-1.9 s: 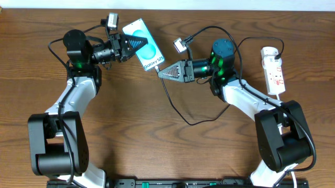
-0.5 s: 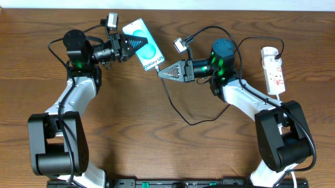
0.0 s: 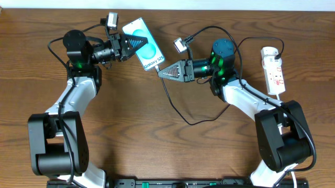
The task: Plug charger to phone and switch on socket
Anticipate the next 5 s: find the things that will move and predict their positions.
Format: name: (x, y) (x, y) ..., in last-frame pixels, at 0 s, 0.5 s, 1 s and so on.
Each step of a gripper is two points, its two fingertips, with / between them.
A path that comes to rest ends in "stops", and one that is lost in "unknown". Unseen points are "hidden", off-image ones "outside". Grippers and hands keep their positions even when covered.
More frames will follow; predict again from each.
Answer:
blue-screen Galaxy smartphone: (143, 44) (144, 44) (144, 44) (145, 44) (145, 45) (146, 46) stops
robot's left gripper: (147, 40)/(147, 40) (148, 41)/(148, 40) (148, 41)/(148, 40) (149, 40)/(149, 40) (149, 42)/(149, 42) (150, 43)/(150, 43) (150, 43)/(150, 43) (151, 42)/(151, 42) (153, 44)/(153, 44) (154, 45)/(154, 45) (151, 44)/(151, 44)

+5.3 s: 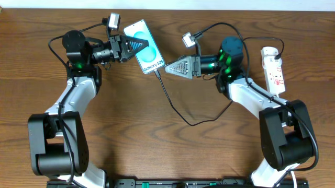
blue-screen Galaxy smartphone: (144, 46) (146, 57) (142, 71) (138, 82) (137, 86) (138, 86) (138, 86) (138, 85) (137, 87) (136, 88) (136, 90)
black charging cable: (229, 106) (231, 105) (234, 106) (236, 107) stops
robot's left gripper: (148, 43)/(148, 43) (149, 55)/(149, 55) (145, 73)/(145, 73) (137, 81)/(138, 80) (138, 85)/(138, 84) (138, 84)/(139, 84) (138, 84)/(139, 84) (138, 84)/(139, 83) (137, 84)/(138, 83) (136, 87)/(137, 86) (135, 89)/(136, 88)
robot's right gripper: (167, 68)/(166, 66) (187, 61)/(185, 57) (193, 63)/(189, 58) (193, 64)/(189, 59) (188, 67)/(184, 62) (185, 60)/(189, 67) (193, 62)/(210, 68) (202, 59)/(223, 62) (203, 57)/(225, 60) (205, 55)/(227, 59) (206, 53)/(228, 57)

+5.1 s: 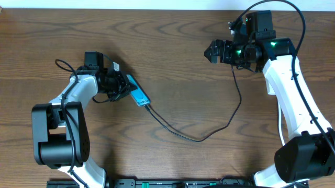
robot's left gripper: (135, 89)/(135, 89) (134, 90)/(135, 90) (134, 92)/(135, 92) (134, 93)/(135, 92) (133, 94)/(135, 92) (132, 95)/(136, 92) (130, 99)/(137, 93) (130, 99)/(137, 93) (124, 100)/(132, 93) (109, 91)/(122, 82) (102, 90)/(121, 78)
robot's right gripper: (206, 53)/(228, 57) (205, 53)/(227, 57) (205, 53)/(227, 58) (205, 54)/(227, 58) (205, 54)/(227, 58) (205, 54)/(227, 58) (205, 54)/(227, 58) (205, 55)/(227, 59) (205, 57)/(227, 61) (211, 64)/(235, 68) (239, 60)/(266, 68)

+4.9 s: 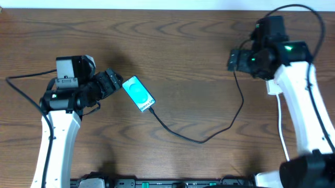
robot's left gripper: (103, 90)/(121, 78) (102, 92)/(121, 80) (101, 92)/(120, 80) (101, 92)/(120, 80) (101, 92)/(120, 80) (99, 93)/(119, 80) (98, 92)/(118, 80) stops
robot's right gripper: (230, 63)/(256, 69) (278, 63)/(304, 79) (298, 69)/(318, 87) (297, 71)/(313, 88) (287, 70)/(299, 86) (290, 63)/(301, 77) (288, 60)/(295, 75) (285, 52)/(294, 68) (280, 57)/(289, 72) (281, 55)/(291, 69) (280, 52)/(290, 64)

